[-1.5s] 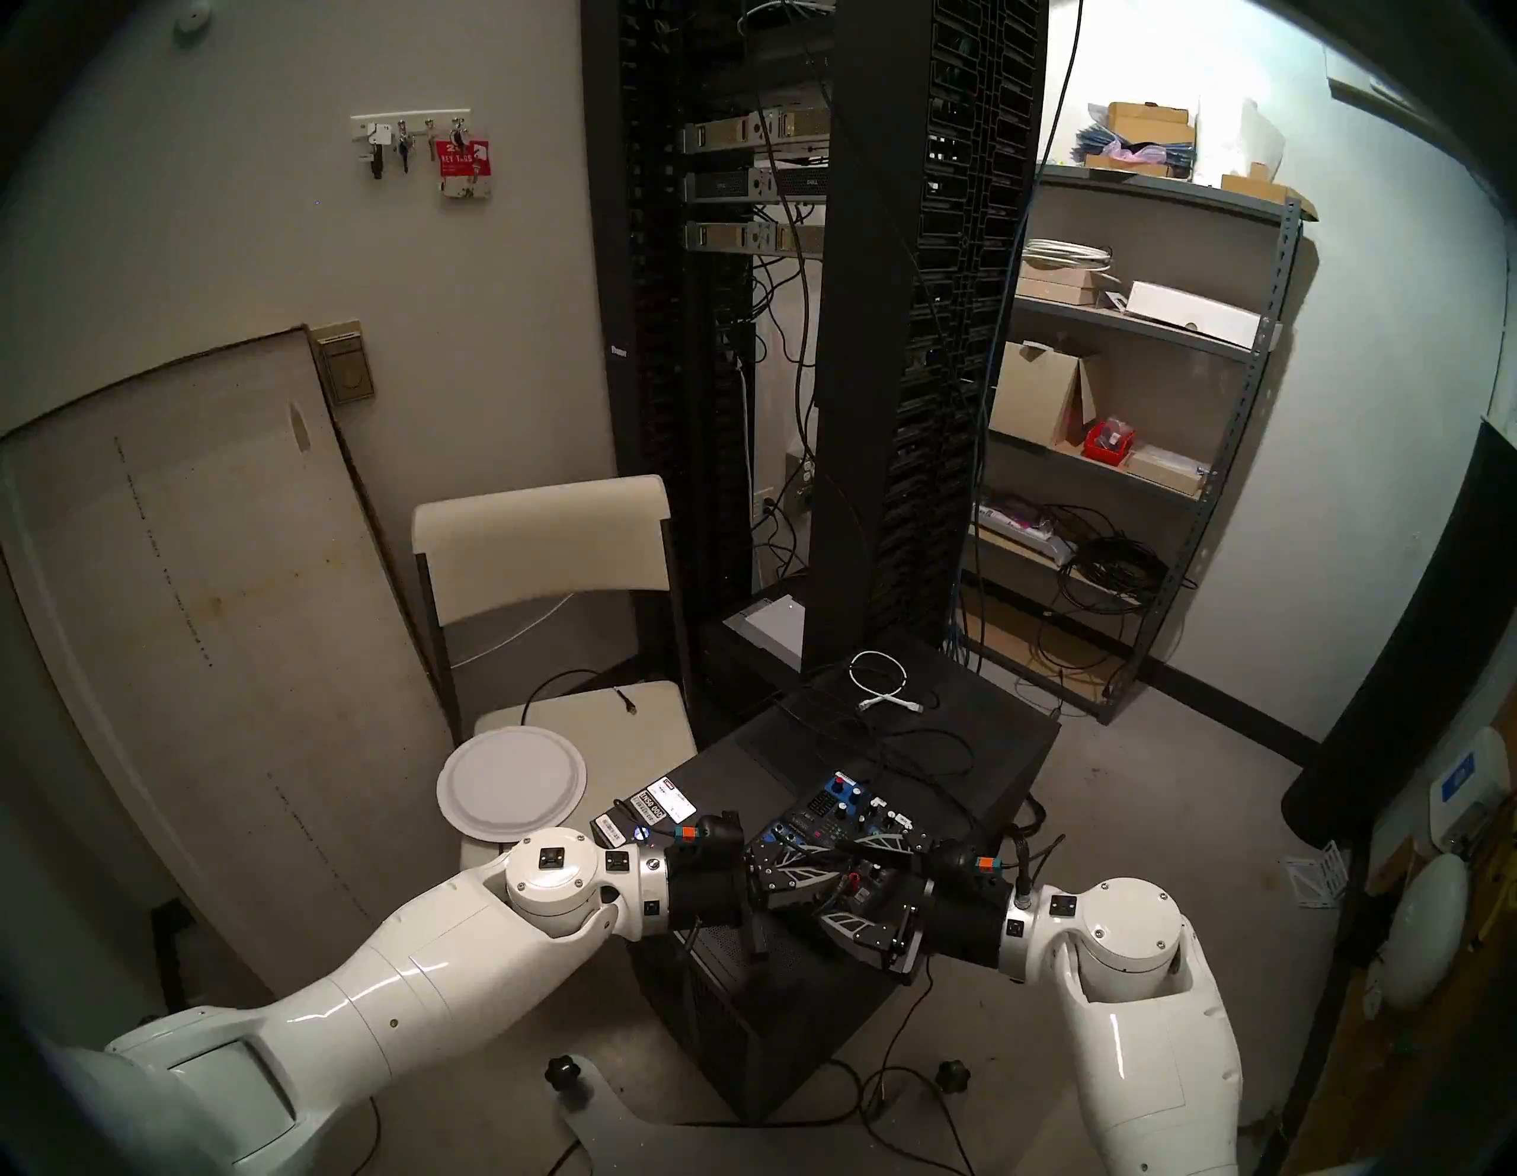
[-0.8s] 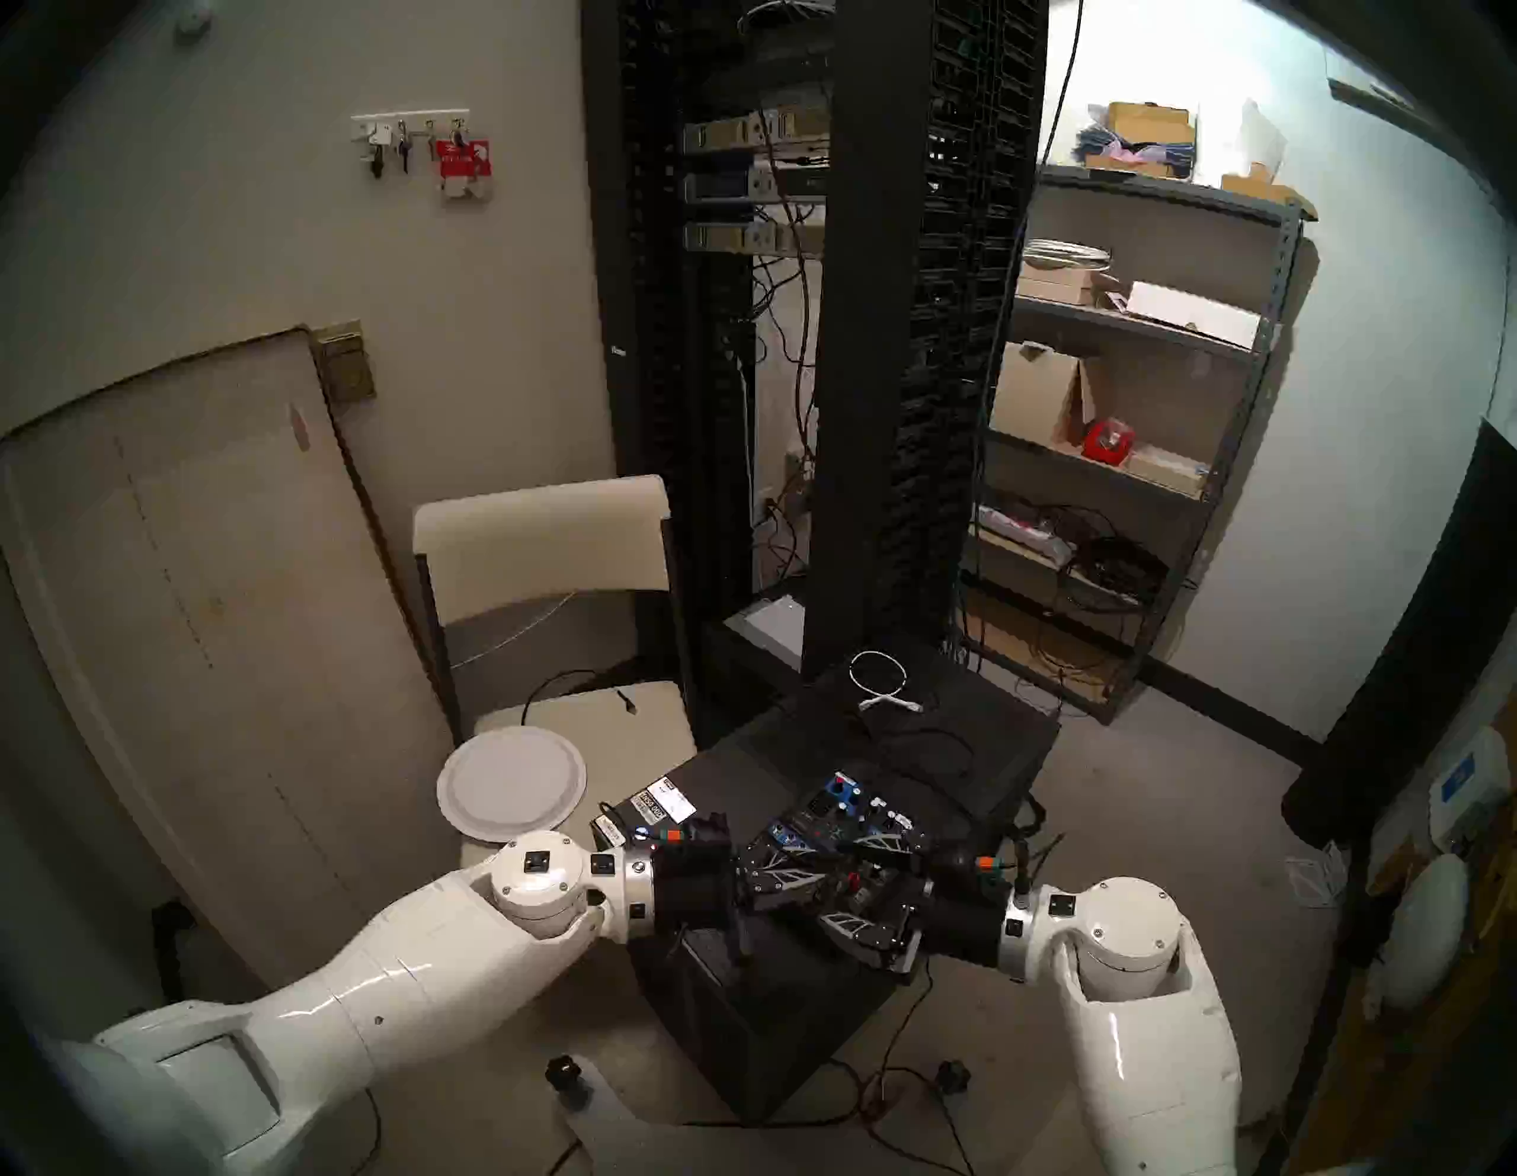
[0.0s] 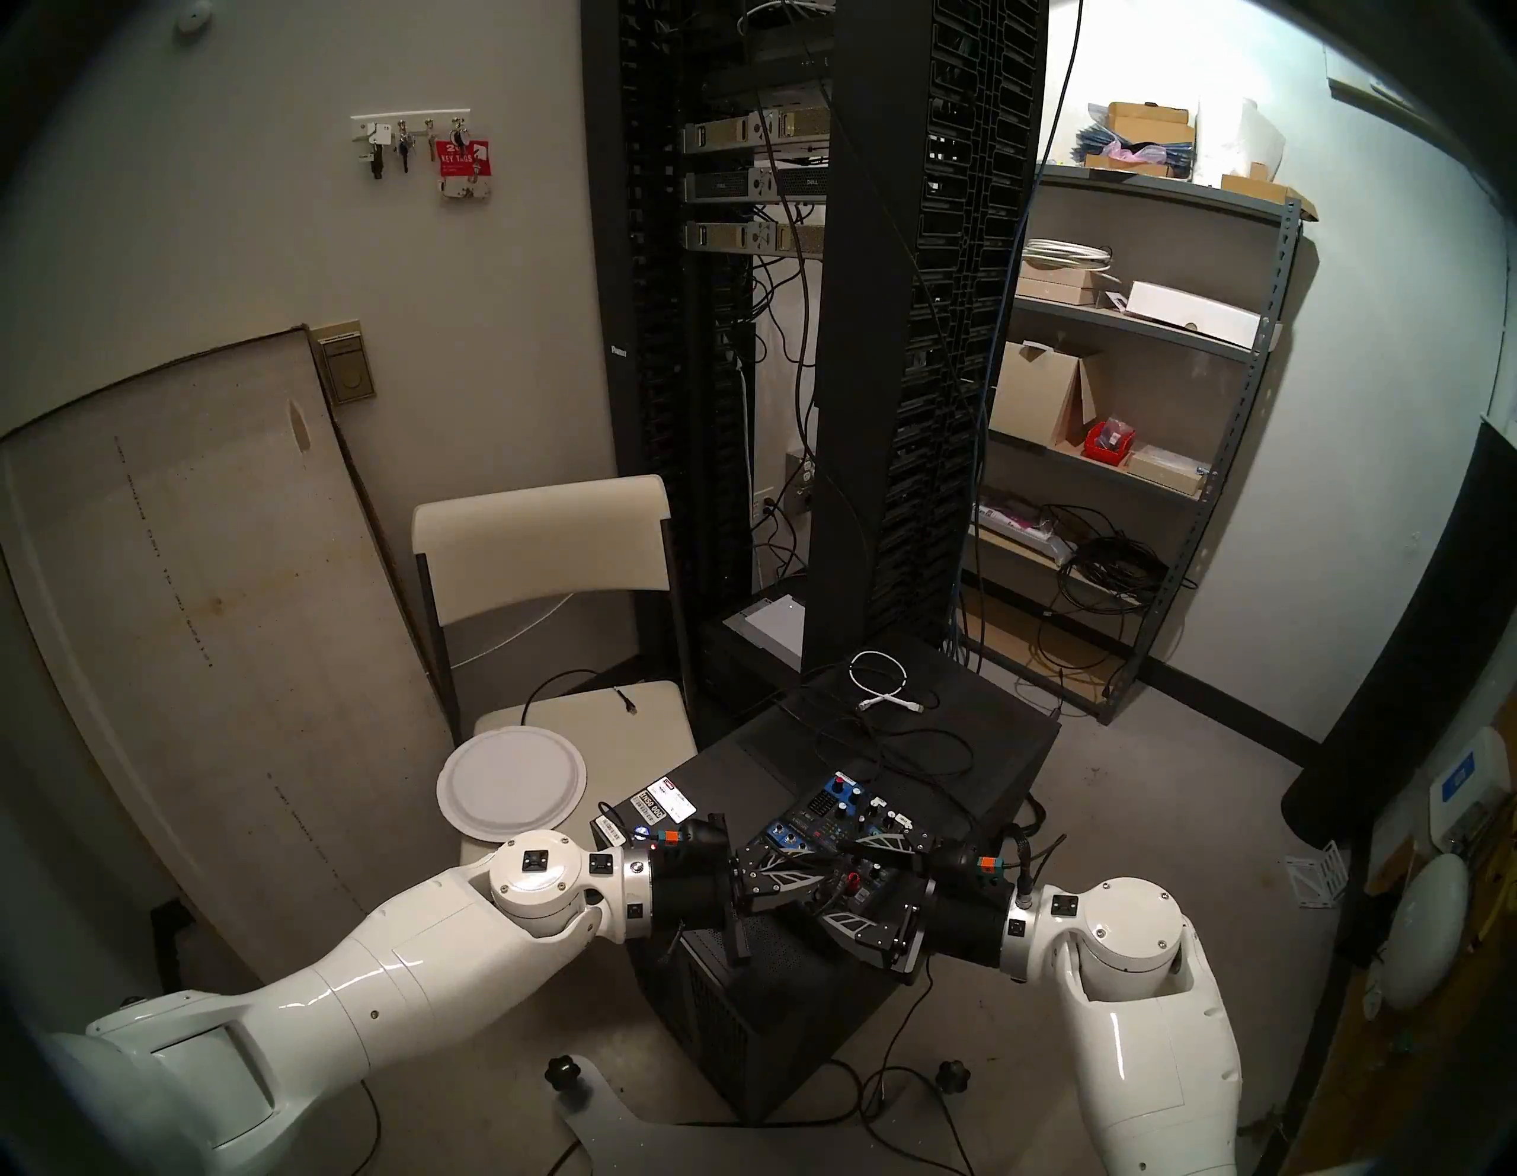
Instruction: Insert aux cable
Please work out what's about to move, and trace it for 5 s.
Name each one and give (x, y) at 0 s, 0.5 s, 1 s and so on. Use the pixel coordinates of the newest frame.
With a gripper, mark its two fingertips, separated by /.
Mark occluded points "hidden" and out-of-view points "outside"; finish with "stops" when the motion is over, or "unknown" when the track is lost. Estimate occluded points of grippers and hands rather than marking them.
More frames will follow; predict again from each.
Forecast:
robot's left gripper: (827, 869)/(828, 872) (825, 872)/(826, 875) (771, 975)/(771, 977) (769, 959)/(769, 961) (763, 935)/(764, 938) (772, 900)/(773, 902) (780, 873)/(786, 887) (796, 836)/(811, 874) (807, 825)/(823, 861) stops
robot's right gripper: (841, 846)/(812, 901) (842, 848)/(812, 902) (842, 847)/(814, 900) (842, 847)/(813, 900) (838, 846)/(810, 898) (838, 846)/(809, 898) (839, 846)/(810, 898) (840, 845)/(811, 899) (852, 843)/(823, 895) (877, 831)/(846, 885) (868, 829)/(836, 885)

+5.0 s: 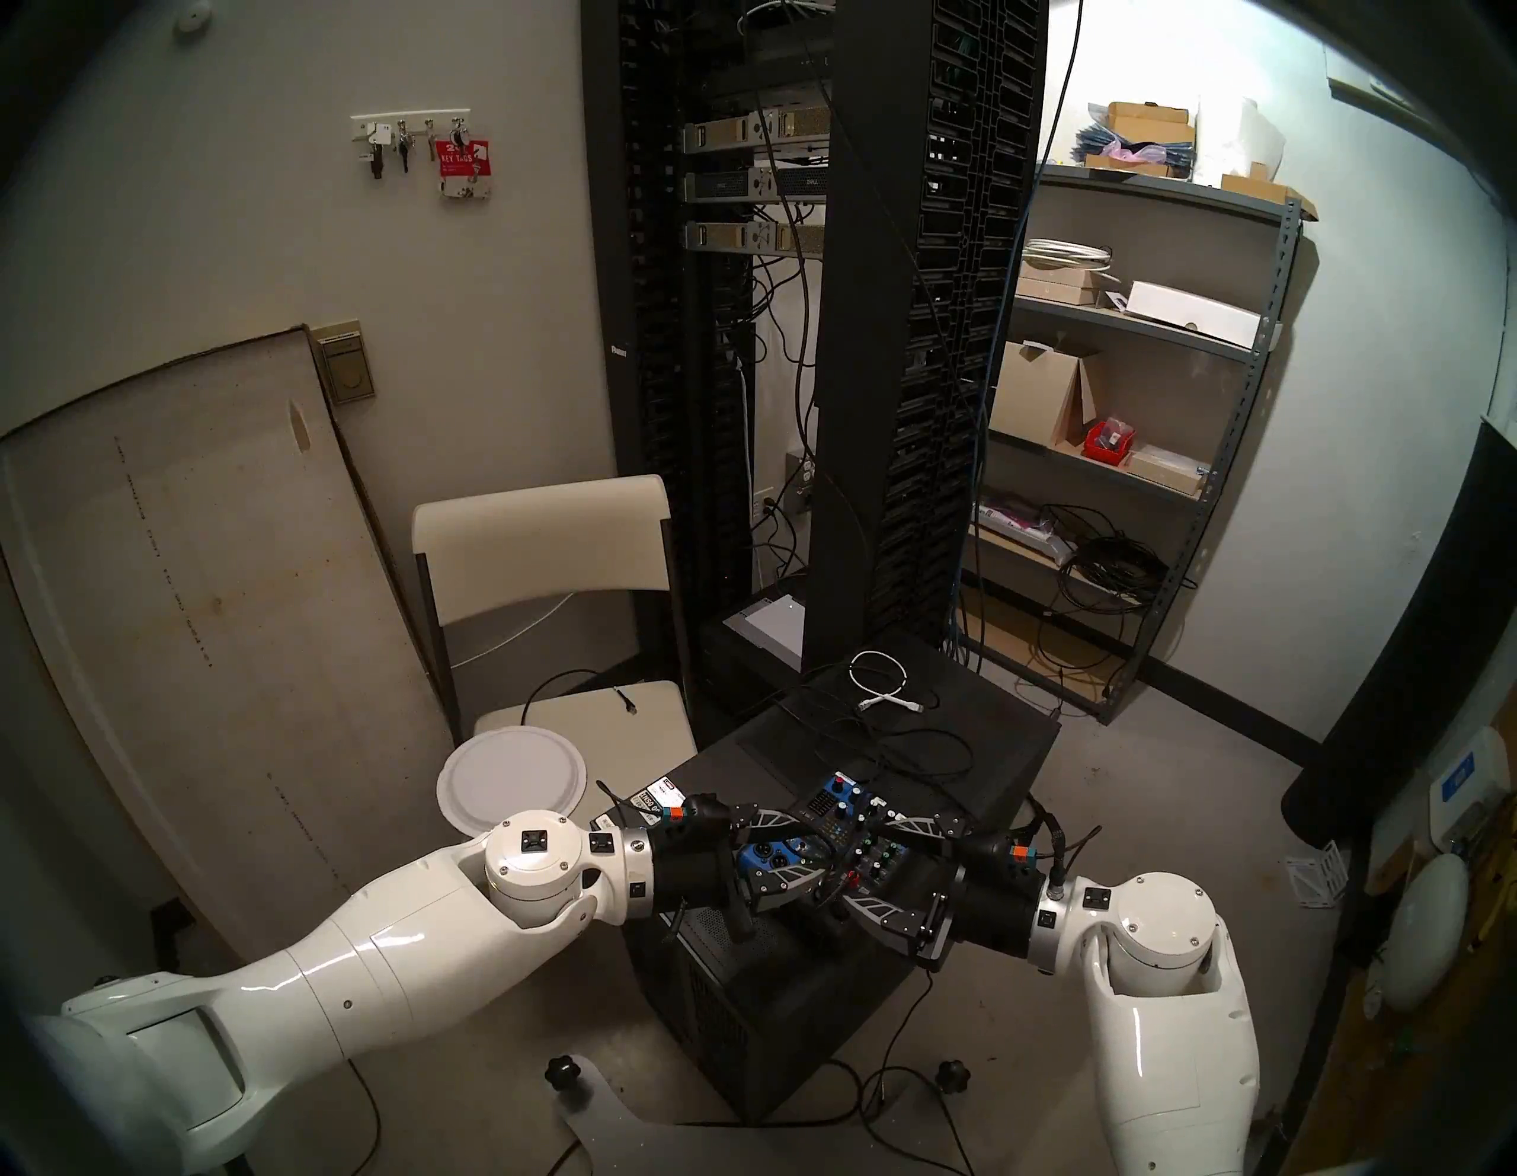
robot's left gripper: (813, 826)/(830, 863) (813, 827)/(829, 863) (812, 828)/(829, 865) (810, 831)/(827, 867) (818, 828)/(836, 869) (825, 824)/(841, 856) (836, 829)/(848, 853) (842, 849)/(843, 851) stops
robot's right gripper: (868, 829)/(836, 885) (859, 825)/(826, 883) (886, 809)/(851, 864) (900, 803)/(864, 855) stops

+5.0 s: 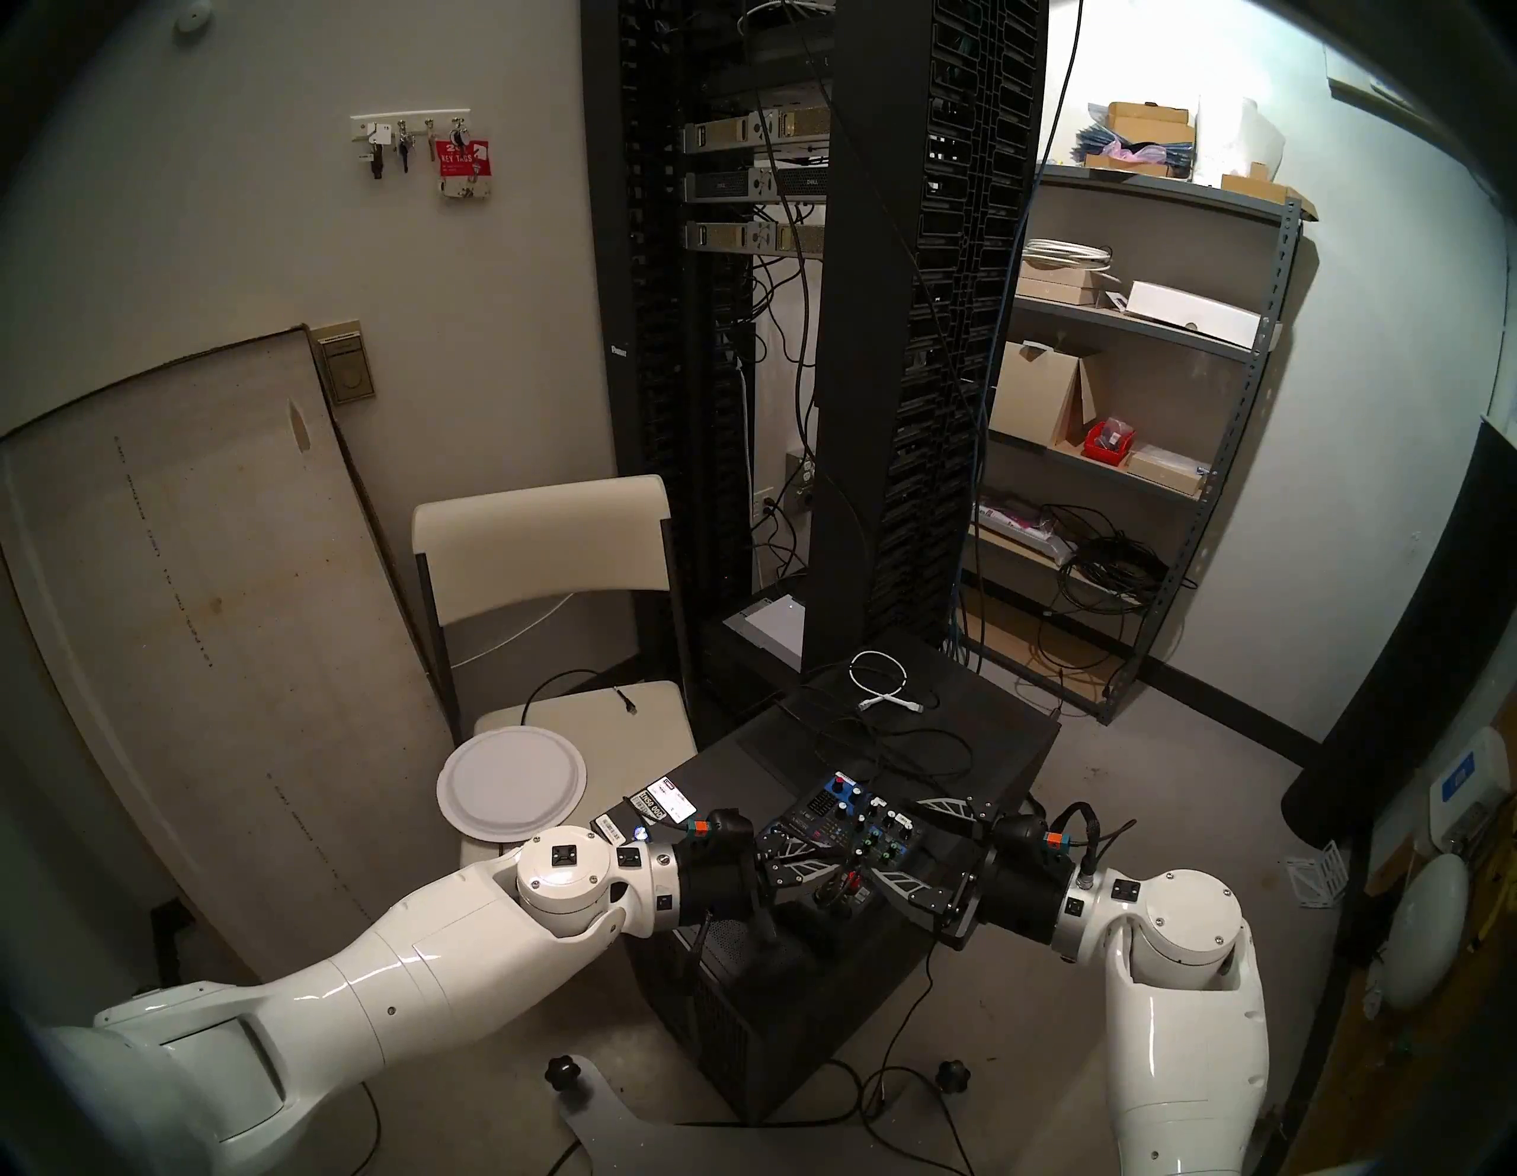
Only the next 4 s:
robot's left gripper: (842, 857)/(843, 859) (837, 853)/(850, 880) (821, 850)/(840, 888) (812, 847)/(831, 885) (775, 849)/(796, 888) (709, 782)/(733, 819) (681, 727)/(709, 761) (678, 712)/(710, 749) (674, 701)/(718, 751)
robot's right gripper: (900, 806)/(865, 858) (898, 807)/(863, 859) (896, 806)/(861, 859) (895, 805)/(860, 857) (900, 800)/(864, 851) (937, 771)/(896, 816) (967, 730)/(922, 768) (979, 722)/(932, 757) (977, 722)/(929, 757)

